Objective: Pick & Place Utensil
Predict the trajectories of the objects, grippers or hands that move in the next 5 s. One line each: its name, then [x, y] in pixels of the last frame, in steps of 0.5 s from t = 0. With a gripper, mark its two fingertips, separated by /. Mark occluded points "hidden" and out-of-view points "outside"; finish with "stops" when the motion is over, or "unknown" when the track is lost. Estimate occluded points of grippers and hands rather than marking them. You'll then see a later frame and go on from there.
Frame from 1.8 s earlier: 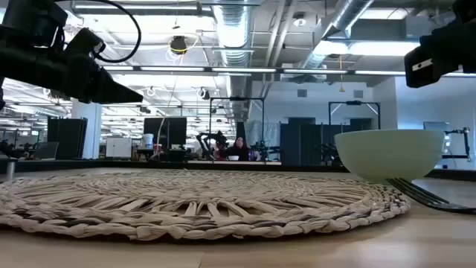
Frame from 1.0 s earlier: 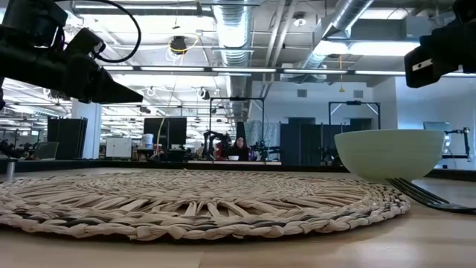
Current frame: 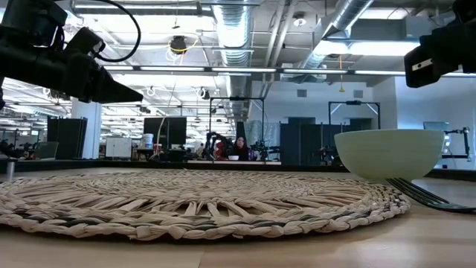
pale green bowl: [389, 154] [389, 154] [389, 154] [389, 154] [389, 154] [389, 154] [389, 154] [389, 154] [389, 154] [389, 154] [371, 129]
robot's left gripper: [143, 98]/[142, 98] [144, 94]/[143, 94] [147, 58]/[145, 53] [176, 17]/[172, 10] [190, 39]/[187, 33] [190, 39]/[187, 33] [191, 38]/[188, 33] [193, 38]/[192, 32] stops
robot's right gripper: [433, 37]/[423, 42] [433, 37]/[423, 42] [433, 37]/[423, 42] [433, 37]/[423, 42] [433, 37]/[423, 42] [432, 26]/[422, 31] [408, 8]/[401, 13] [389, 10]/[373, 27] [372, 92]/[365, 102] [380, 139]/[374, 141] [371, 139]/[370, 140]

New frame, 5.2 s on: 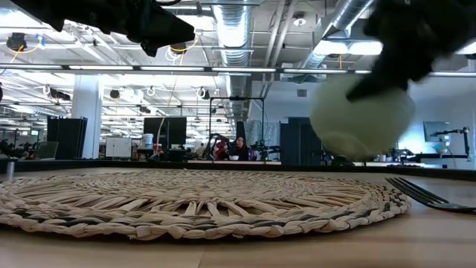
pale green bowl: [361, 117] [266, 71] [189, 114] [183, 127] stops
robot's left gripper: [194, 35]/[193, 30] [194, 34]/[193, 28] [194, 34]/[193, 28] [195, 29]/[194, 23] [195, 29]/[194, 22] [195, 29]/[194, 22] [195, 29]/[194, 22] [195, 29]/[194, 22] [195, 29]/[194, 22] [196, 22]/[195, 15] [193, 33]/[192, 25]
robot's right gripper: [344, 96]/[343, 96] [248, 44]/[247, 45] [177, 109]/[177, 109] [185, 113]/[182, 118] [187, 108]/[180, 118] [184, 85]/[177, 100] [199, 15]/[191, 40] [294, 26]/[282, 44] [379, 16]/[371, 26] outside/[471, 71] outside

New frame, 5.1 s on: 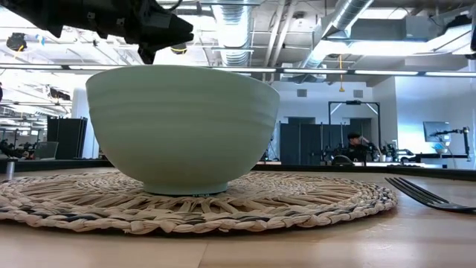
pale green bowl: [182, 127] [182, 127] [180, 127] [170, 128] [170, 128] [170, 128] [170, 128] [173, 126] [177, 128] stops
dark metal fork: [450, 203] [448, 203] [436, 193] [455, 43] [362, 20] [331, 43] [287, 54] [258, 67] [249, 72] [253, 78] [257, 82]
robot's left gripper: [192, 36]/[192, 28] [186, 51]/[185, 42] [182, 43]/[180, 33] [150, 2]/outside [133, 21]/[119, 4] [130, 47]/[130, 46] [116, 71]/[116, 71] [117, 83]/[116, 83] stops
robot's right gripper: outside outside outside outside [388, 14]/[388, 14] [308, 52]/[308, 52] [259, 60]/[260, 60] [220, 81]/[220, 81] [213, 88]/[213, 88] [206, 87]/[214, 100] [199, 77]/[208, 94]

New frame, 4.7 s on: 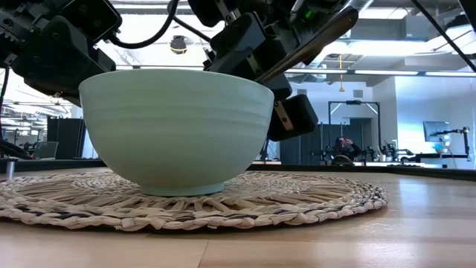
iridescent spoon: hidden hidden hidden hidden hidden hidden hidden [462, 174] [447, 129] [377, 50] [284, 19]
robot's left gripper: [117, 83]/[116, 82] [117, 83]/[117, 82] [122, 69]/[121, 68] [138, 26]/[137, 25] outside outside outside outside outside [137, 5]/[136, 4] [143, 50]/[142, 49]
robot's right gripper: [204, 87]/[214, 103] [190, 40]/[198, 58] outside outside outside outside outside outside outside [435, 26]/[435, 28] outside

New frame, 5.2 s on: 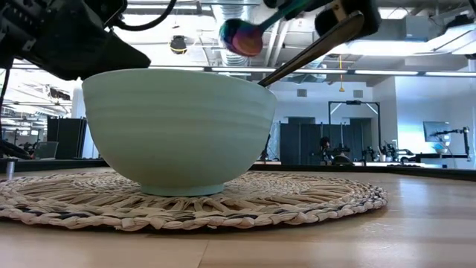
dark metal fork: [262, 84] [262, 84] [259, 77] [267, 84] [271, 86] [273, 86] stops
iridescent spoon: [268, 22] [251, 31] [244, 65] [239, 73] [237, 74] stops
robot's left gripper: [143, 52]/[141, 51] [138, 68]/[136, 67] [133, 88]/[132, 87] [135, 83]/[134, 82] [135, 83]/[134, 82] [135, 83]/[134, 82] [137, 77]/[136, 76] [143, 56]/[142, 55] outside outside outside
robot's right gripper: [285, 12]/[286, 13] [252, 32]/[253, 34] [223, 72]/[224, 74] [213, 101]/[215, 103] [196, 92]/[206, 102] [159, 51]/[167, 64] [180, 39]/[186, 50] outside outside outside [417, 22]/[412, 29]

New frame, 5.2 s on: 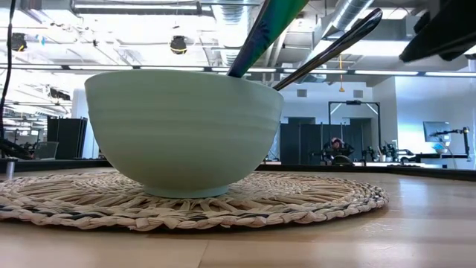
robot's right gripper: [403, 52]/[399, 57] [400, 33]/[393, 39] [392, 30]/[385, 36] [386, 15]/[379, 22] [385, 12]/[379, 20] [385, 12]/[378, 20] [385, 13]/[378, 20] [385, 13]/[378, 20] [382, 14]/[376, 22] [382, 14]/[375, 22] [373, 19]/[368, 26]

